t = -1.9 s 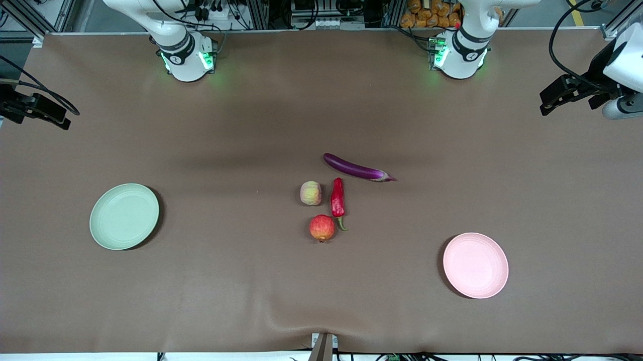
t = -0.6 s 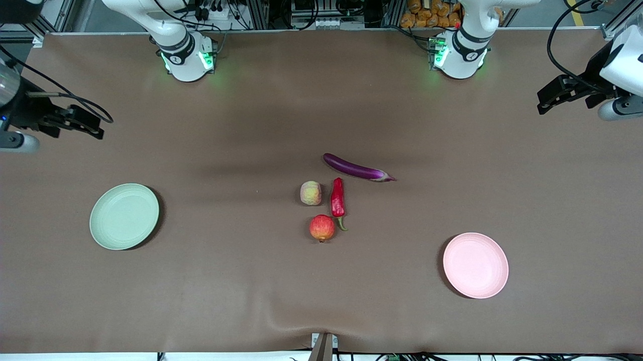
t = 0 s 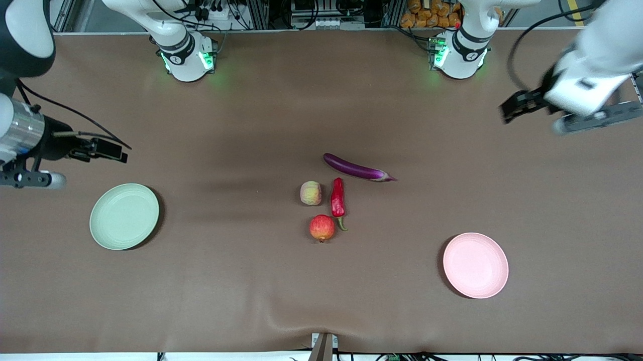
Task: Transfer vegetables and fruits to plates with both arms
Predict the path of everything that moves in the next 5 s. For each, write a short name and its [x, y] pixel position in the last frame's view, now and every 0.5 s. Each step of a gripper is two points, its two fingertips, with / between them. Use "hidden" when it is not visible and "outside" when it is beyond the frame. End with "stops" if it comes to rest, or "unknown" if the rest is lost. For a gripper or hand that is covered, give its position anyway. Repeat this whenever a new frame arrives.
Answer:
purple eggplant: [357, 169] [357, 169] [357, 169] [357, 169] [356, 174] [379, 180] [425, 196] [476, 214] [483, 232] [483, 245] [480, 250]
red pomegranate: [321, 228] [321, 228] [321, 228] [321, 228] [321, 228] [321, 228] [321, 228] [321, 228] [321, 228] [323, 230] [313, 240]
robot's left gripper: [505, 121]/[545, 112] [405, 155]/[430, 136] [358, 173]/[372, 150] [352, 184]/[363, 162] [356, 183]/[361, 171] [376, 190]/[381, 182] [441, 207]/[450, 199] [479, 224]/[488, 217] [477, 245]/[486, 239] [481, 257]/[489, 251] [477, 260]/[486, 254]
robot's right gripper: [92, 159]/[125, 159] [108, 175]/[136, 178] [139, 187]/[156, 193] [172, 190]/[178, 202] [215, 188]/[223, 211] [263, 201]/[267, 232] [303, 206]/[307, 234] [314, 211]/[318, 237] [315, 215]/[319, 240] [320, 217]/[325, 239] [311, 229]/[314, 250]

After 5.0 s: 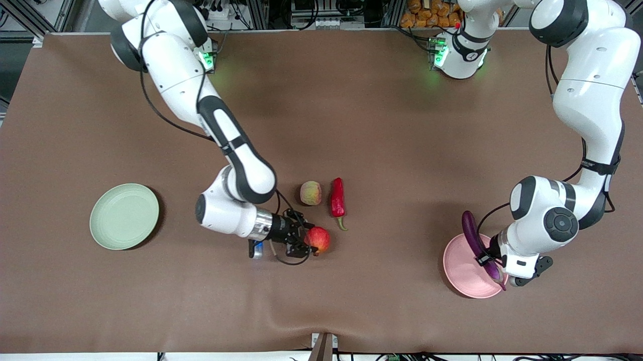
red chili pepper: [338, 201] [338, 201] [337, 201] [337, 202] [341, 205] [381, 224] [435, 244] [461, 258] [457, 262] [464, 263] [467, 264]
red pomegranate: [316, 240] [263, 243] [215, 231] [168, 219] [125, 210] [116, 227] hidden [108, 234] stops
yellow-green peach: [311, 193] [311, 193] [311, 193] [311, 193] [311, 193] [311, 193] [311, 193] [311, 193] [311, 193] [311, 193] [289, 197]
robot's left gripper: [478, 260]/[486, 254] [466, 262]/[486, 245] [396, 236]/[415, 216] [338, 213]/[360, 197] [327, 209]/[346, 198] [358, 227]/[368, 221] [436, 257]/[446, 251] [471, 264]/[482, 257] [491, 268]/[515, 251] [522, 218]/[558, 204] [534, 171]/[575, 160]
robot's right gripper: [313, 228]/[316, 249] [256, 231]/[260, 253] [199, 218]/[210, 234] [149, 210]/[167, 215] [110, 207]/[129, 207] [120, 208]/[141, 208] [177, 205]/[194, 214] [244, 199]/[262, 216] [304, 188]/[321, 206] [298, 188]/[316, 205] [305, 182]/[322, 197]

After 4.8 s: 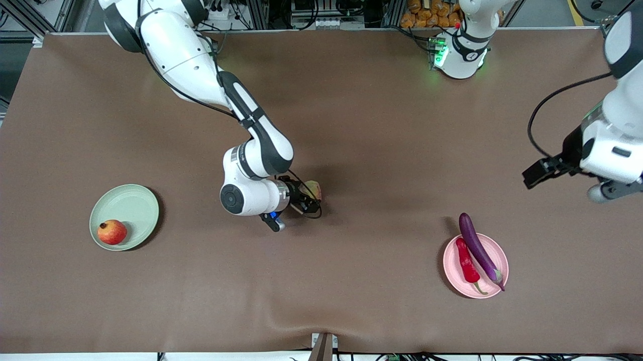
yellow-green peach: [310, 193] [268, 202] [226, 212] [151, 218] [132, 224] stops
robot's left gripper: [528, 186]/[566, 174] [540, 159]/[580, 150] [557, 127]/[598, 117] [558, 109]/[599, 100] [559, 108]/[602, 101] [562, 108]/[605, 101] [564, 108]/[607, 101] [564, 108]/[607, 101] [564, 108]/[607, 101] [557, 104]/[600, 97] [557, 104]/[600, 97]
robot's right gripper: [300, 184]/[318, 201] [303, 186]/[318, 200] [229, 203]/[247, 215] [138, 214]/[158, 215] [109, 218]/[130, 214] [115, 219]/[138, 214] [105, 206]/[131, 202] [85, 155]/[119, 154] [43, 116]/[80, 120] [42, 120]/[82, 122] [41, 123]/[82, 124]

